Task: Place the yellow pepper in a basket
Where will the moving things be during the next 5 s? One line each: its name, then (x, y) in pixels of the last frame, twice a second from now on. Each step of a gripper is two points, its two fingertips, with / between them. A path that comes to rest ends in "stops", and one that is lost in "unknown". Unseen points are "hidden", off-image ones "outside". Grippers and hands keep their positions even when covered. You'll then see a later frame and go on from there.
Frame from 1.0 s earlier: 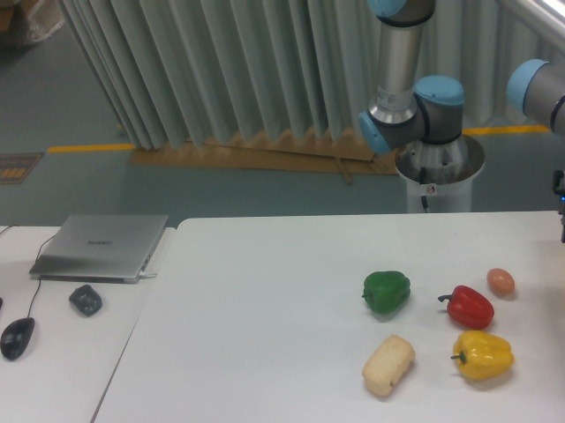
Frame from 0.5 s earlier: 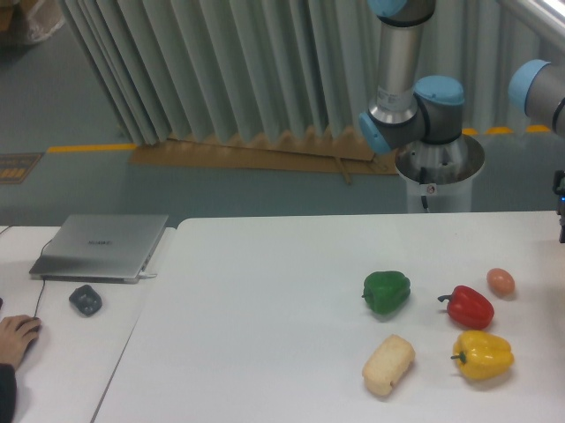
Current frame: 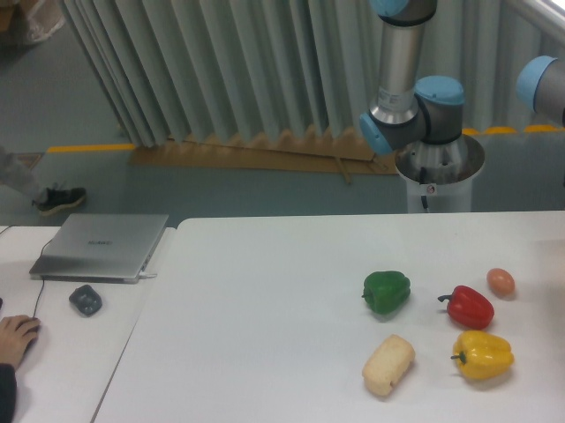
gripper: outside outside outside outside outside/(563, 242) (514, 309)/(491, 271) (499, 348)/(480, 307) (504, 372)/(483, 330) (502, 371)/(482, 330) (511, 352)/(485, 314) (508, 359)/(483, 320)

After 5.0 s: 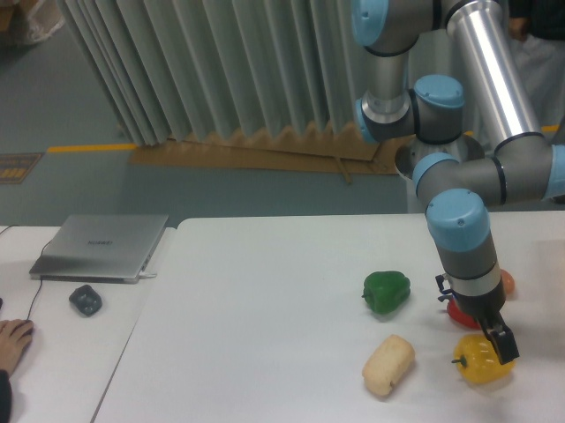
yellow bell pepper: (484, 359) (484, 359) (486, 363) (510, 323) hidden hidden hidden hidden hidden hidden hidden
gripper: (508, 359)/(483, 320) (503, 372)/(477, 334) (498, 373)/(482, 349) (534, 323)/(515, 307) outside outside outside outside outside/(555, 235) outside/(549, 242) outside/(547, 245)

